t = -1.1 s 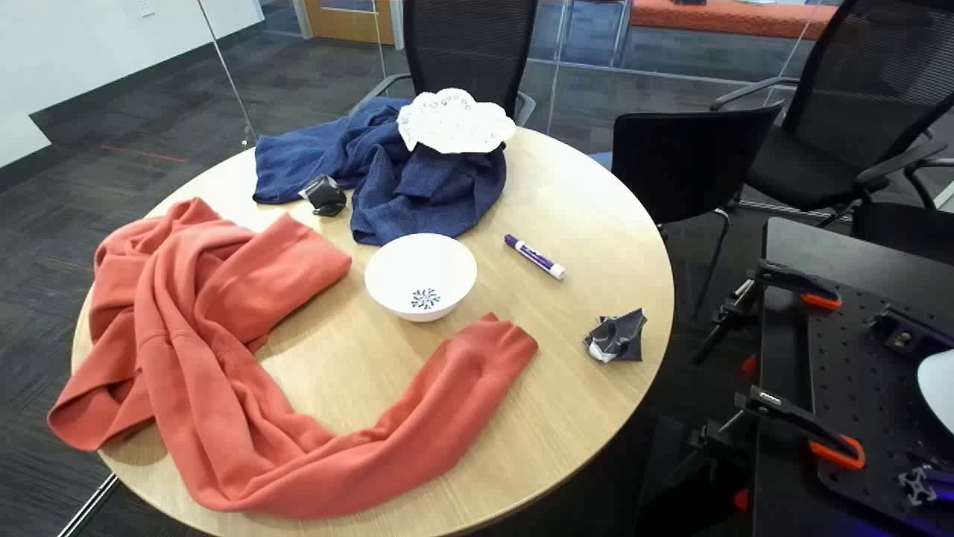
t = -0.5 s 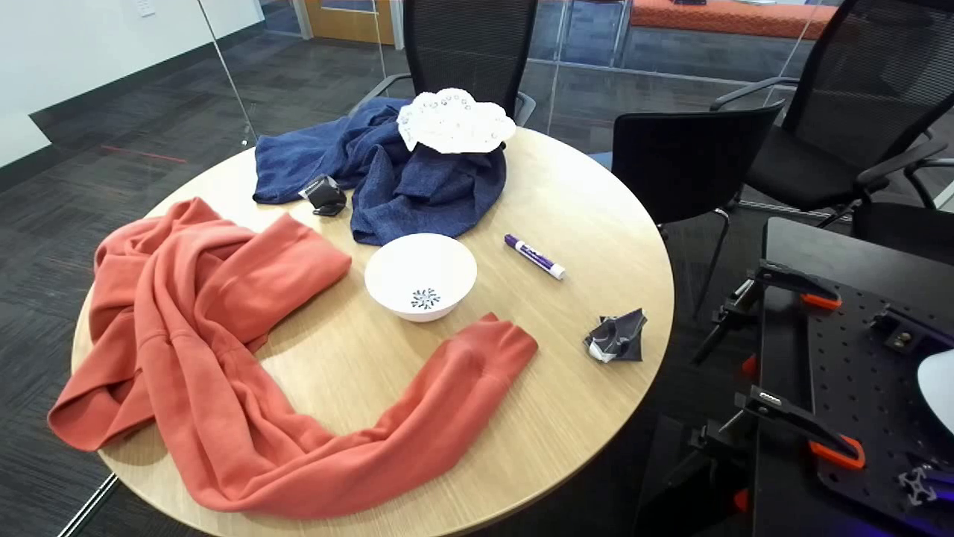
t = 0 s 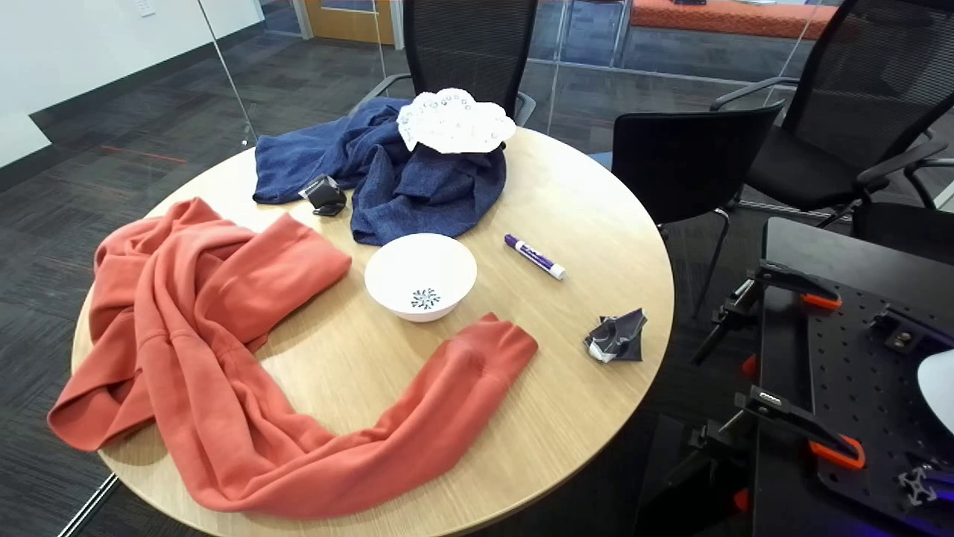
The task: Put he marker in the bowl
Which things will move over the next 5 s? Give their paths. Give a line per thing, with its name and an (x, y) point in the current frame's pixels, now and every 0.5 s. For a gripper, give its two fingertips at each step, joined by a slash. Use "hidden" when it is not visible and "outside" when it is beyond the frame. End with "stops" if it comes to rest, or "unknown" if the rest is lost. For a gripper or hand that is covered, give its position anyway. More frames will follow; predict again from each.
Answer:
gripper: outside outside (595, 8)/(562, 33) (579, 112)/(549, 143) (571, 159)/(541, 189) (570, 165)/(540, 196) (559, 192)/(531, 223) (562, 217)/(535, 249) (557, 230)/(530, 262) (547, 242)/(529, 263) (539, 251)/(534, 258)

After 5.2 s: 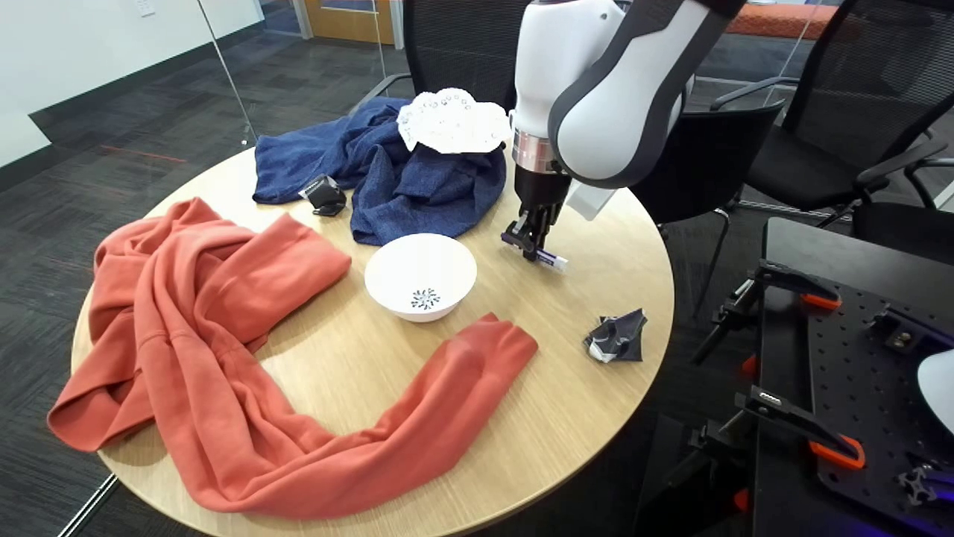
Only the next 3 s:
purple and white marker: (534, 251) (506, 210) (471, 207) (442, 214) (414, 221) (406, 258) (401, 280)
gripper: (535, 249)/(530, 255) (508, 209)/(503, 216) (472, 203)/(466, 212) (434, 219)/(428, 228) (418, 221)/(412, 229) (413, 235)/(407, 244) (414, 221)/(394, 254)

